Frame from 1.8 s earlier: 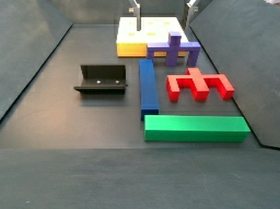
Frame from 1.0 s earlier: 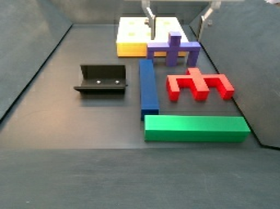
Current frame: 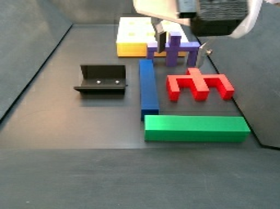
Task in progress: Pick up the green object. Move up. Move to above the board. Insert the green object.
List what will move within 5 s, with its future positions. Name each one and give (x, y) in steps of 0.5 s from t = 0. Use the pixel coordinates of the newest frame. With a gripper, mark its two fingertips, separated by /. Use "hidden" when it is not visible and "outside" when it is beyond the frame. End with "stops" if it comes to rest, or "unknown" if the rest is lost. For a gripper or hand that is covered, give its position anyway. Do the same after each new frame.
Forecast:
green rectangular bar: (196, 128) (196, 128) (196, 128) (196, 128) (196, 128) (196, 128) (196, 128) (196, 127) (196, 126) (198, 117) (205, 94)
gripper: (161, 51)/(196, 64) (163, 52)/(190, 71) (166, 56)/(183, 79) (176, 73)/(191, 99) (185, 94)/(196, 122) (191, 104)/(202, 134) (192, 111)/(203, 140) (194, 118)/(199, 132) (195, 119)/(201, 132) (192, 115)/(197, 129) (193, 110)/(199, 123)

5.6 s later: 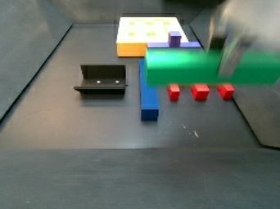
green rectangular bar: (213, 67) hidden hidden hidden hidden hidden hidden (164, 0) (164, 3) (164, 9) (164, 17)
gripper: (211, 60)/(221, 72) outside outside outside outside outside outside outside outside (157, 4)/(168, 5) (157, 13)/(167, 13)

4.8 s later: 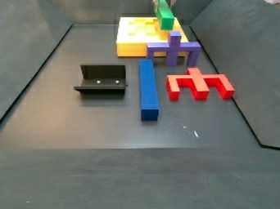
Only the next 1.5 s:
green rectangular bar: (164, 14) (165, 22) (164, 24) (162, 26)
gripper: (157, 10)/(167, 10) (157, 19)/(167, 19) (157, 20)/(167, 20) (155, 22)/(165, 22)

